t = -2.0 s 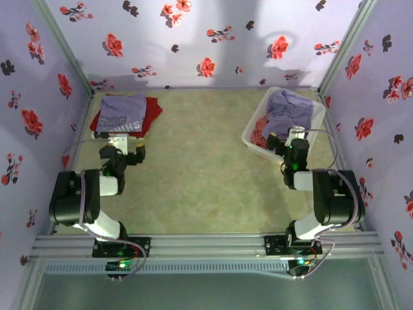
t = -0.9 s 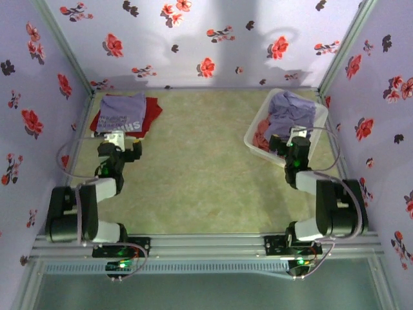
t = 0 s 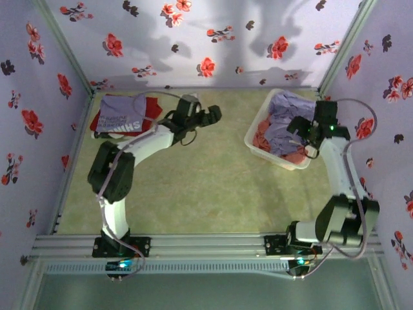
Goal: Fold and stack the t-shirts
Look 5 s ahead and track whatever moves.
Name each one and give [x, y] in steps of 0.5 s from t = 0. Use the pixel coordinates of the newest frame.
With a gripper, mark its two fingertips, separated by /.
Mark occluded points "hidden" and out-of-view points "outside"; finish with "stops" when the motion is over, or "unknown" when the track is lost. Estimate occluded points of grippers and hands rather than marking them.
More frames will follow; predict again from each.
white plastic basket: [286, 129] [286, 129] [298, 129] stops
salmon pink t-shirt: [277, 136] [277, 136] [291, 135] [295, 134] stops
robot's left gripper: [199, 118]/[217, 112] [246, 137]/[263, 131] [265, 149]/[280, 141] [251, 150]/[266, 142] [228, 142]/[245, 138] [220, 148]/[238, 143] [210, 146]/[228, 140] [192, 145]/[210, 137] [165, 140]/[183, 131] [220, 142]/[237, 140] [243, 140]/[255, 138]
robot's right gripper: [294, 128]/[314, 141] [303, 132]/[321, 148] [308, 134]/[326, 152] [295, 131]/[312, 145] [285, 140]/[296, 146] [289, 138]/[292, 140] [293, 128]/[294, 128] [268, 87]/[269, 87] [236, 87]/[241, 87] [282, 123]/[294, 128] [288, 126]/[299, 131]

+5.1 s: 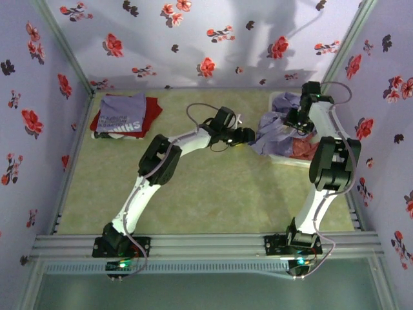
plain purple t-shirt: [285, 127] [285, 124] [282, 116] [258, 94] [240, 105] [237, 119] [202, 142] [177, 162] [173, 170] stops
robot's left gripper: [245, 142]/[255, 139] [254, 139]/[254, 139] [252, 107]/[252, 107] [195, 67]/[196, 67] [165, 79]/[165, 79] [173, 99]/[173, 99] [138, 136]/[138, 136] [105, 173]/[106, 172] [95, 178]/[104, 162] [130, 149]/[143, 140] [165, 132]/[177, 129]
robot's right gripper: [288, 125]/[299, 130] [292, 122]/[292, 123] [303, 83]/[304, 83] [292, 43]/[292, 43] [293, 51]/[294, 51] [295, 54]/[295, 54] [205, 76]/[205, 76] [150, 126]/[160, 124] [193, 121]/[206, 121] [205, 165]/[217, 166] [206, 169]/[219, 170]

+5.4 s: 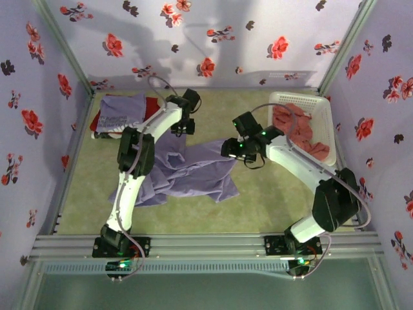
robot's left gripper: [178, 132]/[187, 133] [184, 136]/[184, 136] [169, 129]/[170, 129] [133, 145]/[133, 144] [134, 151]/[135, 150] [134, 151]/[134, 151] [135, 151]/[135, 151] [109, 152]/[110, 152] [83, 152]/[83, 152] [90, 156]/[90, 156] [91, 155]/[91, 154]
robot's right gripper: [225, 154]/[238, 157] [228, 154]/[241, 157] [224, 154]/[237, 158] [215, 161]/[228, 165] [214, 157]/[224, 160] [219, 155]/[225, 157] [218, 154]/[222, 156] [200, 176]/[204, 177] [212, 158]/[222, 160] [233, 152]/[243, 155] [230, 150]/[239, 153]

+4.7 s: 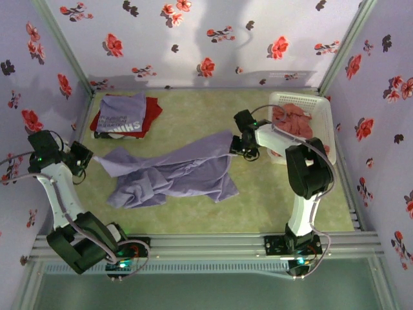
plain purple t-shirt: [172, 171] [172, 171] [171, 170] [172, 161] [175, 147] [180, 131] [181, 118] [172, 116] [171, 137] [173, 159] [178, 165]
robot's left gripper: [90, 156]/[91, 155] [91, 155]/[92, 155] [89, 150]/[89, 149] [81, 118]/[81, 118] [69, 94]/[70, 94] [54, 59]/[54, 59] [46, 37]/[46, 36] [20, 20]/[21, 19] outside [32, 49]/[32, 48] [126, 84]/[126, 84]
robot's right gripper: [234, 153]/[242, 155] [230, 148]/[237, 150] [234, 143]/[235, 143] [239, 117]/[239, 117] [255, 91]/[256, 91] [284, 81]/[284, 81] [293, 66]/[293, 66] [316, 66]/[317, 66] [333, 76]/[334, 76] [282, 78]/[283, 78] [251, 114]/[251, 115]

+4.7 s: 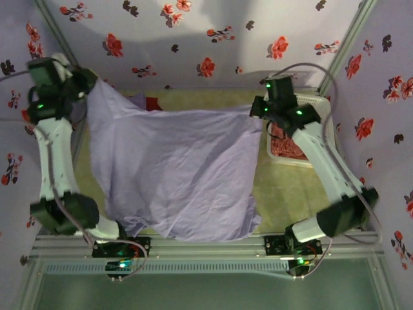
plain purple t-shirt: [174, 167] [181, 164] [188, 161] stops
robot's left gripper: [93, 75]/[93, 74] [133, 81]/[133, 81] [135, 84]/[144, 75] [114, 93]/[129, 80] [122, 177]/[138, 168] [122, 197]/[137, 188] [122, 202]/[137, 193] [121, 207]/[135, 199] [131, 218]/[143, 212] [154, 215]/[163, 211] [150, 220]/[157, 216]
robot's right gripper: [258, 105]/[259, 105] [249, 108]/[249, 108] [246, 92]/[258, 95] [261, 118]/[275, 122] [263, 187]/[275, 193] [265, 196]/[273, 202] [267, 199]/[273, 203] [269, 197]/[270, 197] [268, 188]/[268, 189] stops

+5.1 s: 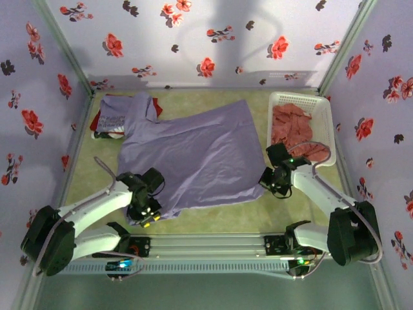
plain purple t-shirt: [189, 160] [189, 160] [189, 160] [190, 160] [190, 160] [185, 155] [184, 149] [184, 147] stops
robot's left gripper: [149, 223]/[155, 219] [152, 222]/[158, 218] [153, 220]/[153, 219] [144, 212]/[144, 212] [138, 202]/[139, 202] [137, 182]/[137, 182] [135, 165]/[136, 165] [133, 158]/[133, 158] [130, 156]/[130, 155] [127, 152]/[128, 151] [113, 149]/[125, 139]
robot's right gripper: [267, 187]/[267, 187] [267, 186]/[267, 186] [266, 185]/[267, 185] [271, 190]/[272, 190] [273, 192]/[274, 193] [265, 165]/[266, 166] [258, 152]/[259, 153] [260, 148]/[260, 148] [261, 148]/[261, 148] [256, 144]/[262, 147] [254, 131]/[267, 137]

